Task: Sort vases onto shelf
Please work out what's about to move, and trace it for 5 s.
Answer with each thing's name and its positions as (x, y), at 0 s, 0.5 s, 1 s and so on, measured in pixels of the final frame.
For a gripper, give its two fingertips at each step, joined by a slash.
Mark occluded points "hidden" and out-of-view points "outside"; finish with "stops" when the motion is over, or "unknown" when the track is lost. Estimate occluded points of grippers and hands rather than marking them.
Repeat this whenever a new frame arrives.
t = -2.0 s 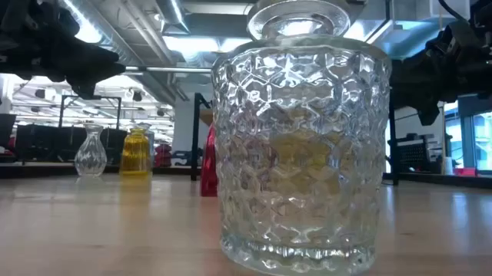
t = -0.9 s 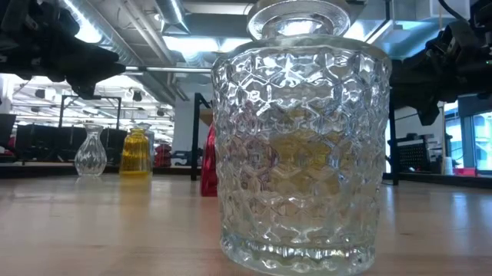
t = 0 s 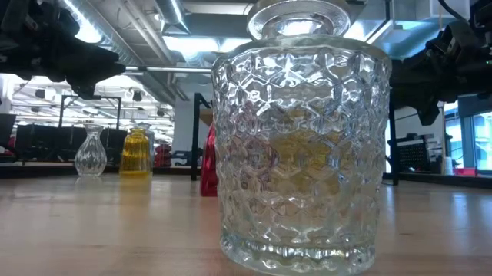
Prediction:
robot's left gripper: (125, 70)/(119, 61) (125, 70)/(119, 61) (125, 70)/(119, 61) (125, 64)/(119, 54) outside outside outside (88, 54)/(97, 51) (104, 86)/(113, 86) (91, 103)/(99, 104) (84, 127)/(92, 128)
robot's right gripper: (380, 84)/(378, 94) (380, 82)/(378, 92) (381, 47)/(379, 60) outside/(402, 1) outside outside outside outside outside outside outside

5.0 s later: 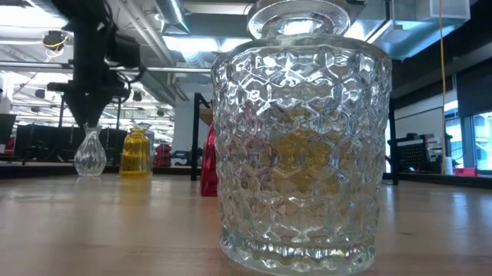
clear bulbous glass vase: (90, 151) (92, 151) (94, 123) (146, 12) hidden hidden hidden hidden hidden hidden hidden
robot's left gripper: (84, 127)/(92, 128) (89, 139)/(95, 139) (85, 118)/(87, 118) outside outside outside (222, 44)/(222, 43) (219, 72)/(220, 71) stops
robot's right gripper: outside outside outside outside outside outside outside outside (339, 0)/(346, 5) outside/(323, 3) (310, 2)/(315, 9)

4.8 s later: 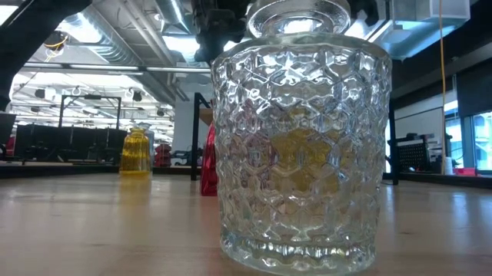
robot's left gripper: (220, 73)/(221, 71) (218, 75)/(221, 71) (219, 76)/(222, 71) (225, 63)/(228, 59) (212, 57)/(216, 52) (171, 68)/(175, 65) (138, 117)/(144, 115) (138, 132)/(143, 131) (131, 123)/(131, 123) (155, 11)/(155, 11) outside
robot's right gripper: (310, 3)/(316, 10) (310, 2)/(315, 9) (310, 2)/(315, 9) (310, 2)/(315, 9) outside/(311, 6) (296, 4)/(301, 12) (297, 7)/(302, 15) (297, 7)/(302, 16) (297, 7)/(302, 15) outside outside

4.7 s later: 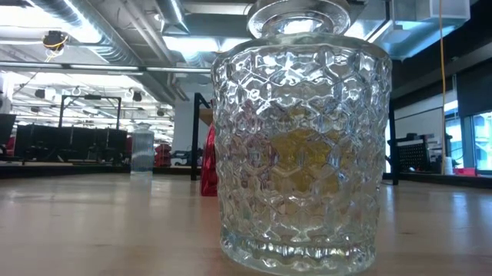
yellow ribbed glass vase: hidden hidden hidden (239, 4) (235, 8) (239, 6) (254, 5) (281, 19) hidden hidden hidden
robot's right gripper: outside outside outside outside outside outside outside (264, 31)/(275, 39) (270, 76)/(281, 81) (264, 93)/(275, 97) (263, 94)/(280, 100)

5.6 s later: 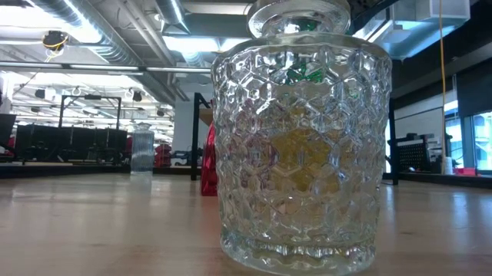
amber glass vase: (303, 155) (303, 155) (303, 155) (303, 155) (303, 155) (303, 155) (303, 155) (303, 155) (303, 155) (297, 154) (288, 153)
robot's right gripper: (258, 83)/(273, 90) (257, 51)/(271, 61) (287, 28)/(298, 46) (294, 72)/(309, 92) (289, 109)/(304, 123) (287, 120)/(294, 127) (286, 117)/(289, 120) (290, 120)/(293, 123) (287, 120)/(297, 129) (278, 118)/(287, 125) (263, 117)/(272, 123)

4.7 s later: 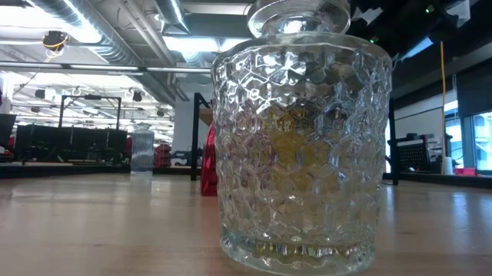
amber glass vase: (293, 154) (285, 152) (279, 150) (275, 129) (268, 90) hidden hidden hidden hidden hidden hidden
robot's right gripper: (276, 118)/(287, 126) (252, 123)/(261, 130) (251, 125)/(258, 130) (249, 86)/(260, 93) (269, 44)/(279, 50) (271, 71)/(279, 75) (273, 77)/(281, 80) (267, 79)/(276, 82) (266, 79)/(277, 84) stops

